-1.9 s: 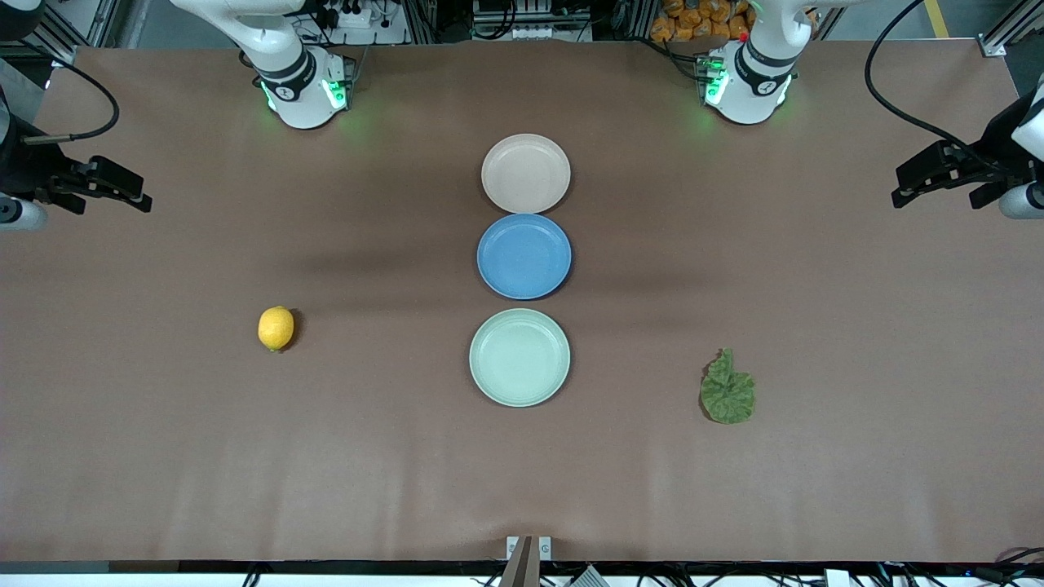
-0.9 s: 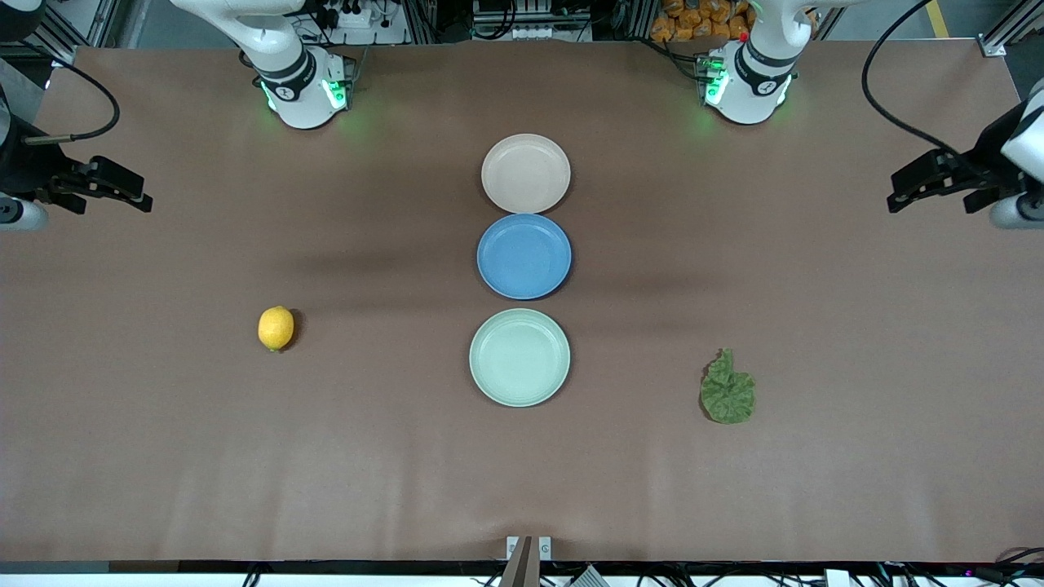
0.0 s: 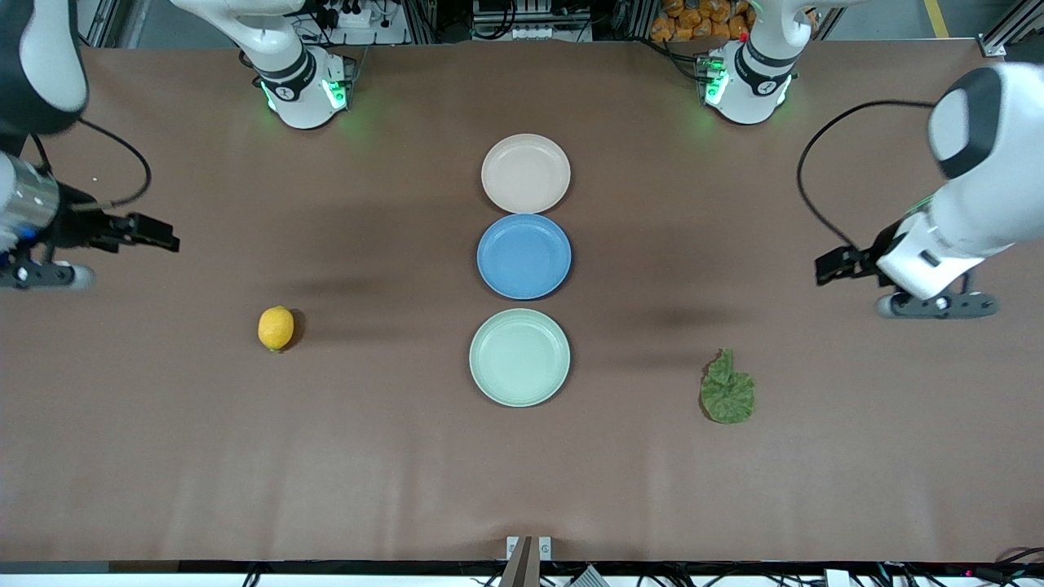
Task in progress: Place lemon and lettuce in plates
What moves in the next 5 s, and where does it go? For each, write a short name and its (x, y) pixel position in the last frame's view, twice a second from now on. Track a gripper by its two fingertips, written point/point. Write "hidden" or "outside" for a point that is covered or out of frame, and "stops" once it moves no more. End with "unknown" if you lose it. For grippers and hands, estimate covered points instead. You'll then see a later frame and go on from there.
yellow lemon: (276, 328) (276, 328) (276, 328) (276, 328) (276, 328) (276, 328) (276, 328) (278, 326) (281, 322) (291, 305) (313, 271)
robot's left gripper: (819, 282)/(876, 282) (775, 315)/(825, 317) (758, 332)/(806, 334) (748, 348)/(795, 350) (731, 356)/(777, 359) (726, 368)/(770, 370) (721, 372)/(764, 375) (720, 372)/(764, 375) (719, 375)/(762, 378) (712, 377)/(752, 380) (714, 379)/(741, 382)
robot's right gripper: (121, 247)/(177, 246) (155, 278)/(205, 277) (190, 284)/(236, 286) (233, 296)/(276, 303) (240, 313)/(281, 321) (251, 319)/(291, 326) (261, 320)/(295, 327) (266, 321)/(293, 327) (270, 317)/(298, 322) (281, 298)/(309, 302) (298, 267)/(327, 270)

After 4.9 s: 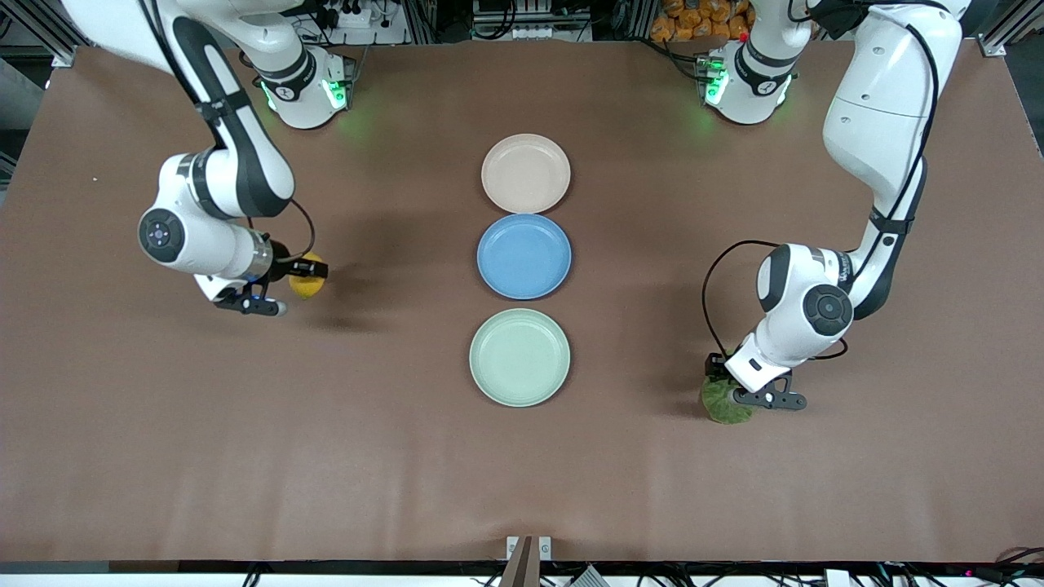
yellow lemon: (307, 274) (356, 248) (405, 221) (445, 199) (479, 180) (492, 179) (502, 180) (504, 185) stops
green lettuce leaf: (728, 390) (701, 398) (675, 407) (626, 396) (560, 371) (543, 364) (532, 359) stops
robot's left gripper: (712, 378)/(743, 382) (728, 388)/(730, 388) (701, 400)/(702, 400) (615, 379)/(616, 379) (546, 351)/(547, 351) (519, 336)/(520, 336) (505, 346)/(535, 343) (549, 359)/(598, 350) (655, 340)/(710, 328) (767, 300)/(828, 287) (833, 244)/(902, 234)
robot's right gripper: (295, 270)/(323, 274) (331, 246)/(360, 252) (397, 211)/(426, 221) (440, 188)/(467, 200) (473, 166)/(499, 177) (487, 162)/(512, 174) (491, 159)/(522, 175) (493, 160)/(527, 177) (472, 200)/(507, 215) (416, 249)/(453, 264) (358, 271)/(397, 282)

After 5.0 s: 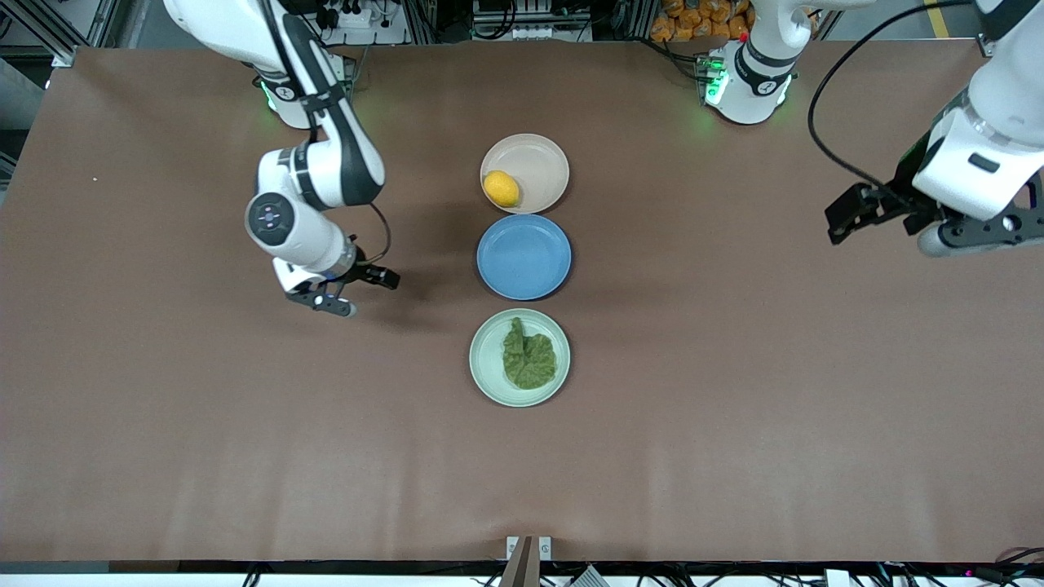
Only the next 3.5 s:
robot's left gripper: (834, 240)/(903, 231) (857, 214)/(928, 207) (899, 215)/(971, 207) (891, 214)/(963, 208) (874, 221)/(941, 216) (875, 219)/(942, 214) (875, 209)/(944, 205) (869, 207)/(938, 204)
robot's right gripper: (355, 272)/(394, 283) (296, 288)/(338, 297) (266, 297)/(309, 302) (254, 293)/(299, 295) (239, 277)/(287, 277) (185, 276)/(238, 276) (124, 247)/(187, 245) (80, 235)/(148, 229)

